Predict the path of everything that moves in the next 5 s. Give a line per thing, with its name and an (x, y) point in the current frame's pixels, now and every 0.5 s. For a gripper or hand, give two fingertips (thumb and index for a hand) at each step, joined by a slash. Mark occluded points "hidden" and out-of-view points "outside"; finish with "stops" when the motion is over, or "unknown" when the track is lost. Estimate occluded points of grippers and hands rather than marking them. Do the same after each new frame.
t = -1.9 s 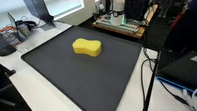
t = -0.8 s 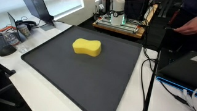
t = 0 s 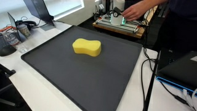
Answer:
wooden stick with black handle: (118, 11) hidden hidden hidden hidden hidden hidden (100, 4) (96, 7) (94, 7) (95, 11)
human hand: (122, 14)/(123, 16) outside outside outside outside outside outside (190, 7)/(187, 12) outside outside outside
gripper: outside outside outside outside outside outside outside outside (94, 6)/(95, 6) (93, 5)/(95, 5) (95, 10)/(97, 11)

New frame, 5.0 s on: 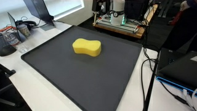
wooden stick with black handle: (95, 11) (98, 26) (96, 38) (81, 37) (67, 30) (60, 26) (58, 25) (55, 24) (55, 25) (56, 27) (58, 26)
human hand: outside outside (187, 11)/(181, 19) (165, 12)/(158, 19) outside outside outside outside outside outside outside
gripper: (95, 10)/(97, 11) (100, 25)/(102, 27) (96, 37)/(98, 38) (81, 35)/(83, 37) (63, 27)/(65, 28) (59, 25)/(60, 26) (56, 21)/(57, 22) (52, 20)/(53, 21) (52, 24)/(53, 24) (54, 27)/(55, 27) (56, 26)/(57, 26)

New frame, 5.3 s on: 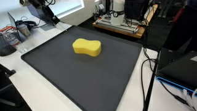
wooden stick with black handle: (59, 24) (58, 23) (66, 24) (75, 23) (78, 22) (83, 23) (91, 22) (101, 23) (107, 23) (104, 24) (100, 25)
gripper: (58, 23)/(58, 23) (57, 22)/(57, 22) (65, 24)/(65, 23) (75, 21)/(75, 21) (76, 22)/(76, 22) (83, 22)/(83, 22) (89, 20)/(90, 20) (106, 21)/(107, 22) (108, 21)/(109, 22) (108, 19)/(110, 19) (99, 21)/(101, 22)

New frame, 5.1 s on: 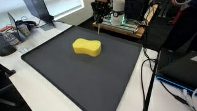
wooden stick with black handle: (99, 25) (92, 32) (91, 37) (90, 42) (90, 44) (90, 45) (90, 45) (90, 46) (90, 44) (90, 37) (94, 28)
human hand: (179, 1)/(173, 4) (177, 4)/(170, 9) (176, 5)/(169, 11) (178, 7)/(171, 14) (177, 9)/(169, 16) (177, 10)/(170, 16) (178, 11)/(170, 18) (178, 8)/(170, 15) outside outside (188, 4)/(183, 9)
gripper: (98, 22)/(100, 23) (92, 30)/(93, 30) (90, 36)/(91, 37) (90, 41)/(91, 42) (89, 43)/(90, 44) (89, 44)/(90, 45) (90, 44)/(91, 45) (90, 45)/(91, 46) (90, 43)/(91, 44) (89, 36)/(90, 36) (93, 25)/(94, 26)

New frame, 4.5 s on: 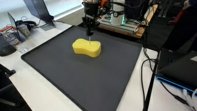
wooden stick with black handle: (90, 36) (95, 27) (95, 31) (96, 36) (97, 43) (96, 46) (91, 44) (78, 39) (77, 36) (75, 34) (75, 38)
human hand: outside (188, 4)/(183, 9) outside outside outside (191, 22)/(184, 30) (177, 22)/(166, 29) (160, 21)/(151, 28) outside outside (180, 1)/(175, 4)
gripper: (89, 35)/(90, 36) (93, 25)/(95, 26) (95, 25)/(96, 26) (96, 35)/(97, 37) (97, 42)/(98, 43) (97, 46)/(98, 47) (90, 43)/(92, 44) (77, 37)/(78, 38) (72, 32)/(73, 33) (73, 32)/(74, 34) (74, 38)/(76, 38)

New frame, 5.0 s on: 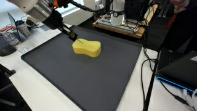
wooden stick with black handle: (75, 38) (67, 36) (67, 34) (67, 31) (71, 29) (75, 27) (79, 25) (79, 25) (82, 27) (88, 29) (94, 31)
gripper: (74, 38)/(76, 38) (66, 36)/(67, 36) (63, 36)/(64, 35) (64, 30)/(65, 30) (73, 29)/(74, 29) (77, 27)/(77, 27) (79, 24)/(79, 24) (78, 26)/(79, 25) (82, 23)/(82, 23) (86, 22)/(87, 22) (94, 30)/(96, 31)

